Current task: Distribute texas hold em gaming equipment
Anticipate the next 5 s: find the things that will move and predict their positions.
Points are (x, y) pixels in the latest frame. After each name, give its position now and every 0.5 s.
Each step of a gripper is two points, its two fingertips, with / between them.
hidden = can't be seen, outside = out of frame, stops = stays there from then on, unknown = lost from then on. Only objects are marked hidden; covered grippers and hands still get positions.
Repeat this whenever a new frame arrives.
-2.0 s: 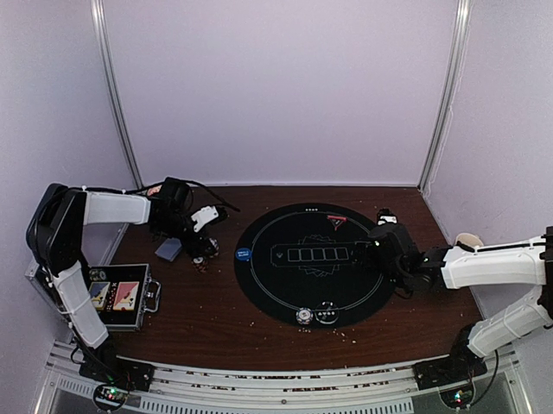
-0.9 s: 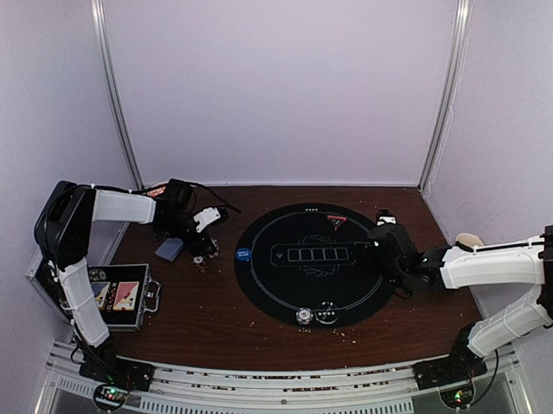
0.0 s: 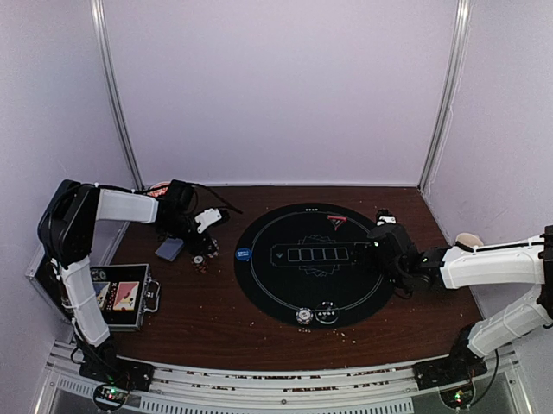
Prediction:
blue and white poker chips: (211, 245) (211, 245) (211, 241) (225, 229) (242, 231) (247, 236) (245, 237) stops
robot's left gripper: (209, 239)/(215, 250) (210, 239)/(214, 249) (209, 238)/(214, 247) (218, 224)/(222, 234) (242, 228)/(247, 236) (246, 230)/(251, 239) (240, 233)/(246, 242) (240, 233)/(246, 242) (240, 233)/(247, 244) (237, 223)/(248, 238) (208, 198)/(225, 221)

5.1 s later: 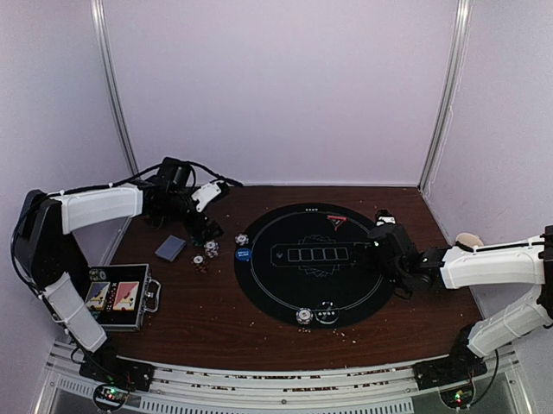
robot's left gripper: (205, 210)/(221, 233) (201, 224)/(214, 247) (204, 233)/(215, 253) (207, 237)/(217, 254) (207, 238)/(217, 255) (207, 238)/(217, 254) (207, 239)/(216, 254) stops

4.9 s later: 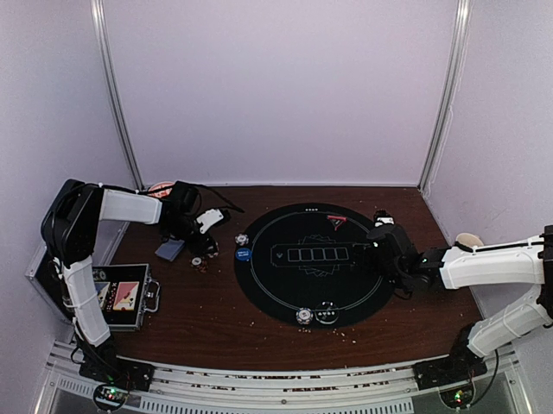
blue and white poker chips: (212, 248) (214, 241) (239, 235) (292, 244) (297, 264) (297, 264) (297, 264) hidden hidden hidden hidden
robot's left gripper: (209, 241)/(215, 250) (211, 242)/(216, 250) (240, 217)/(245, 226) (292, 240)/(297, 250) (296, 258)/(302, 270) (290, 240)/(302, 265) (222, 192)/(240, 214) (191, 207)/(210, 231) (187, 206)/(208, 230) (184, 201)/(206, 224) (182, 200)/(205, 223)
robot's right gripper: (352, 250)/(385, 250) (352, 250)/(385, 250) (354, 248)/(387, 249) (360, 241)/(394, 243) (361, 240)/(394, 243) (357, 243)/(390, 244) (302, 245)/(334, 240) (283, 267)/(311, 257) (286, 271)/(309, 262) (286, 268)/(304, 261) (291, 265)/(302, 261)

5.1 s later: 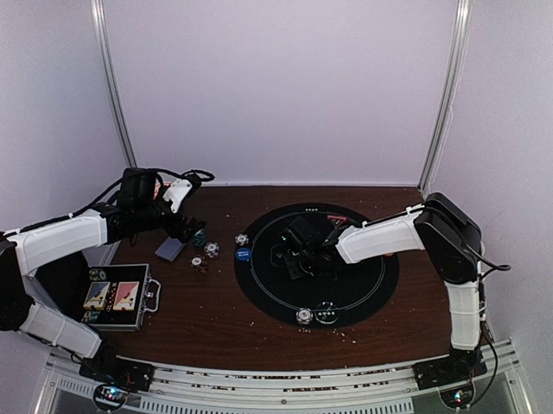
robot's right gripper: (292, 265)/(302, 261) (317, 248)/(328, 246) (356, 234)/(367, 235) (340, 244)/(351, 243) (333, 247)/(343, 247) (333, 250)/(344, 249) (330, 251)/(344, 249) (333, 251)/(348, 249) (331, 252)/(348, 250) (331, 251)/(342, 250) (342, 258)/(353, 257)

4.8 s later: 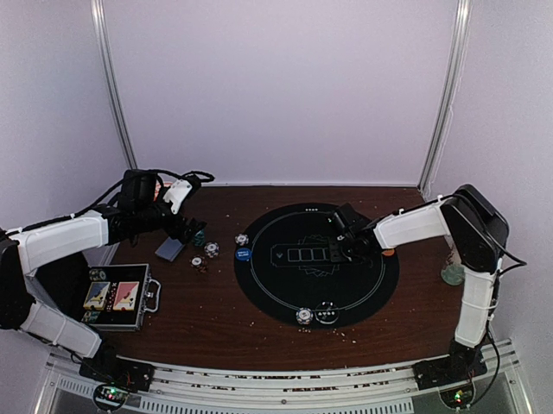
robot's left gripper: (182, 201)/(205, 224) (182, 201)/(205, 224) (182, 201)/(205, 224) (182, 201)/(205, 224) (182, 202)/(205, 225) (188, 211)/(207, 234) (189, 222)/(208, 244) (182, 217)/(202, 238) (173, 215)/(195, 232) (178, 205)/(199, 222) (185, 221)/(204, 238)
robot's right gripper: (334, 252)/(345, 251) (360, 265)/(372, 264) (384, 267)/(395, 268) (384, 263)/(396, 264) (373, 248)/(404, 251) (339, 237)/(372, 235) (338, 248)/(371, 244) stops

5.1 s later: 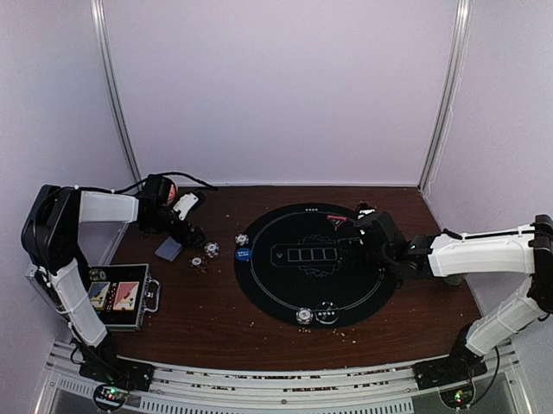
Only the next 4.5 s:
green poker chips: (197, 233) (197, 233) (197, 233) (197, 233) (197, 233) (197, 233) (196, 229) (195, 221) (201, 215) (198, 219)
robot's left gripper: (186, 223)/(204, 239) (188, 223)/(204, 237) (191, 224)/(203, 235) (192, 226)/(203, 236) (193, 226)/(202, 234) (194, 227)/(202, 233) (194, 224)/(201, 231) (194, 217)/(201, 224) (201, 210)/(208, 216) (199, 220)/(202, 223)

